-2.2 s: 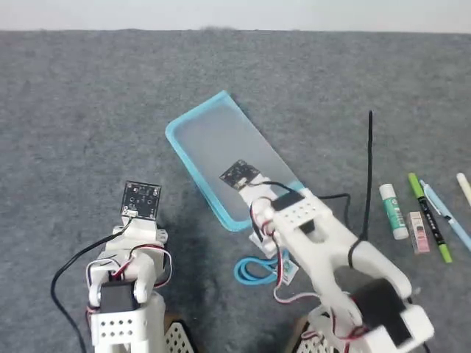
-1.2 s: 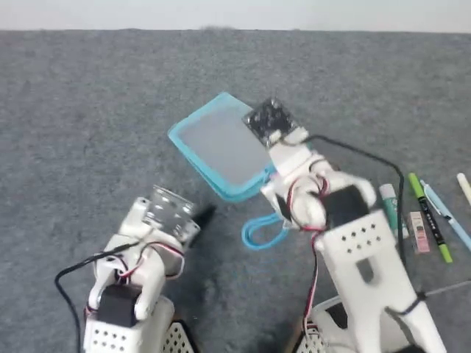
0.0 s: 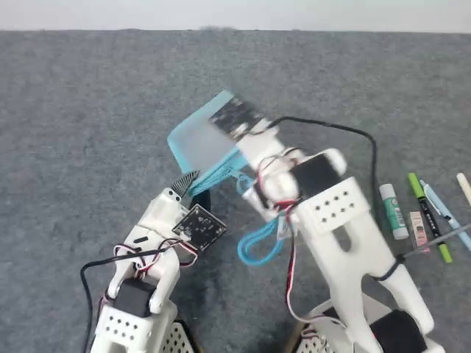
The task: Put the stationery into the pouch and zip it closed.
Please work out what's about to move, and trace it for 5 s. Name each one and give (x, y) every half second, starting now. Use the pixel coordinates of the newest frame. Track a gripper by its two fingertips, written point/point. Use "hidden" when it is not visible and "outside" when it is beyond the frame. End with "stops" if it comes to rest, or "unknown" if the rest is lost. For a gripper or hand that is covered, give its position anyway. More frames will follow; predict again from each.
blue mesh zip pouch: (217, 143) (220, 147) (226, 154) (237, 174) (237, 174) (231, 174) (213, 176) stops
left gripper: (200, 171)/(207, 187) (202, 177)/(226, 201) (210, 187)/(252, 219) (191, 204)/(211, 232) (166, 205)/(191, 227) stops
right gripper: (255, 190)/(262, 185) (286, 173)/(294, 169) (315, 160)/(323, 157) (293, 183)/(315, 175) (297, 177)/(324, 170) (284, 168)/(306, 163) (277, 167)/(298, 161) (274, 189)/(293, 179) (272, 217)/(291, 201) (269, 230)/(281, 219) (269, 232)/(277, 224)

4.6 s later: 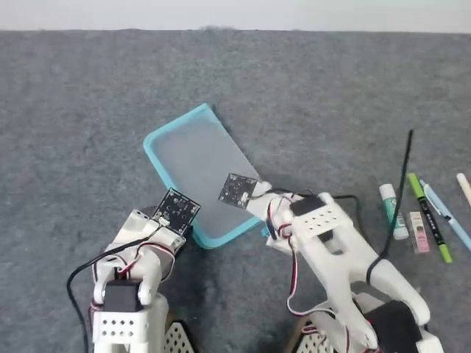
blue mesh zip pouch: (210, 176) (210, 176) (217, 169) (222, 163) (224, 162) (223, 161) (218, 155) (198, 145) (183, 151) (190, 144) (186, 147)
left gripper: (166, 205)/(191, 227) (164, 204)/(191, 226) (145, 192)/(185, 204) (153, 177)/(203, 190) (153, 167)/(210, 180) (125, 158)/(184, 164) (144, 162)/(201, 172) (181, 176)/(229, 195) (184, 178)/(229, 199) (152, 169)/(205, 182) (148, 171)/(205, 184)
right gripper: (269, 232)/(279, 223) (269, 231)/(277, 224) (293, 200)/(300, 195) (301, 179)/(308, 175) (298, 175)/(306, 171) (297, 174)/(304, 169) (279, 156)/(286, 152) (246, 164)/(254, 158) (246, 213)/(252, 207) (262, 207)/(269, 201) (258, 212)/(264, 206)

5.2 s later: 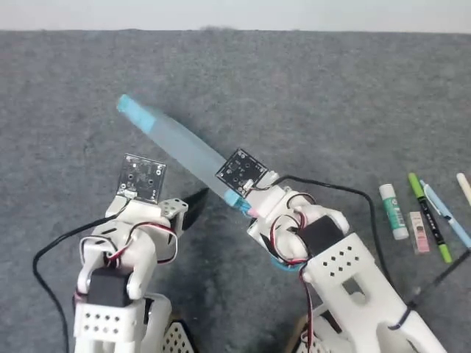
blue mesh zip pouch: (183, 150) (180, 146) (176, 149) (175, 151) (175, 150) (175, 149) stops
left gripper: (150, 173)/(209, 188) (158, 176)/(211, 194) (172, 175)/(221, 198) (174, 174)/(223, 198) (167, 173)/(218, 196) (165, 172)/(216, 194) (176, 170)/(220, 192) (180, 168)/(220, 190) (174, 168)/(216, 188) (168, 168)/(213, 186) (144, 166)/(191, 177)
right gripper: (254, 218)/(260, 211) (253, 209)/(259, 203) (247, 213)/(253, 206) (244, 215)/(250, 209) (244, 215)/(250, 208) (243, 215)/(249, 209) (240, 217)/(246, 210) (242, 215)/(248, 209) (248, 210)/(254, 203) (254, 205)/(260, 198) (272, 201)/(288, 187)

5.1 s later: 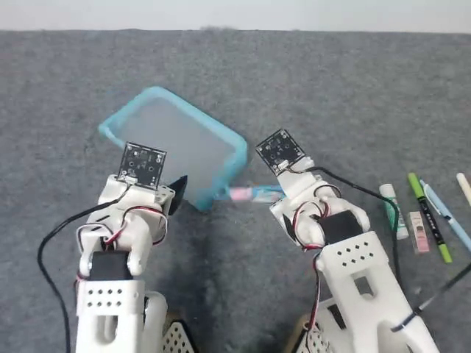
blue mesh zip pouch: (176, 146) (177, 146) (177, 146) (180, 145) (182, 144) (187, 145) (194, 150) (192, 152) (198, 157) (197, 157) (196, 153)
left gripper: (140, 165)/(187, 175) (150, 165)/(199, 179) (124, 160)/(172, 168) (130, 163)/(174, 170) (137, 165)/(176, 173) (151, 170)/(190, 182) (178, 179)/(223, 202) (183, 175)/(224, 193) (185, 183)/(217, 201) (194, 182)/(235, 210) (194, 179)/(226, 196)
right gripper: (275, 201)/(293, 185) (278, 213)/(300, 194) (240, 217)/(258, 201) (241, 211)/(255, 199) (242, 205)/(252, 197) (244, 201)/(251, 195) (247, 201)/(253, 195) (239, 209)/(245, 202) (250, 208)/(256, 201) (243, 210)/(249, 203) (242, 211)/(248, 205)

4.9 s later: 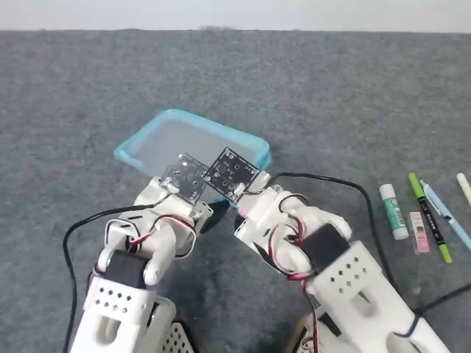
blue mesh zip pouch: (194, 155) (205, 143) (242, 150) (250, 152) (249, 156) (246, 159) (242, 156) (247, 160) stops
left gripper: (197, 180)/(230, 199) (181, 173)/(210, 185) (183, 175)/(194, 179) (196, 182)/(203, 187) (197, 182)/(203, 187) (196, 180)/(202, 186) (198, 183)/(204, 188) (205, 189)/(210, 194) stops
right gripper: (240, 212)/(246, 205) (249, 209)/(255, 202) (257, 209)/(263, 202) (240, 224)/(245, 217) (252, 222)/(258, 215) (278, 214)/(284, 207) (316, 206)/(325, 198) (319, 211)/(341, 196) (372, 219)/(400, 204) (458, 225)/(470, 207) (464, 218)/(470, 207)

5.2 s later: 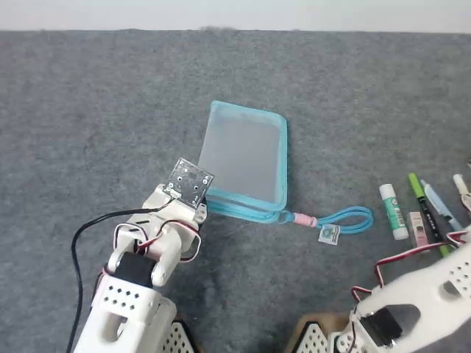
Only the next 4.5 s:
blue mesh zip pouch: (244, 161) (244, 161) (244, 161) (244, 163) (244, 163) (244, 163) (242, 159) (241, 155) (249, 159) (256, 163)
cream pen: (467, 201) (465, 201) (395, 179) (277, 223) (266, 224) (255, 220) (259, 196) (256, 177) (251, 162) (246, 148)
left gripper: (202, 188)/(208, 193) (202, 188)/(208, 193) (201, 188)/(207, 193) (200, 188)/(206, 193) (200, 188)/(206, 193) (200, 188)/(206, 193) (203, 188)/(209, 193) (208, 188)/(214, 193) (210, 190)/(216, 195) (212, 192)/(218, 197)
right gripper: (466, 215)/(470, 207) (467, 213)/(470, 209) (403, 201)/(410, 196) (287, 237)/(293, 231) (277, 239)/(282, 232) (263, 231)/(269, 224) (258, 201)/(267, 193) (280, 191)/(295, 181) (343, 201)/(360, 190) (405, 211)/(425, 198)

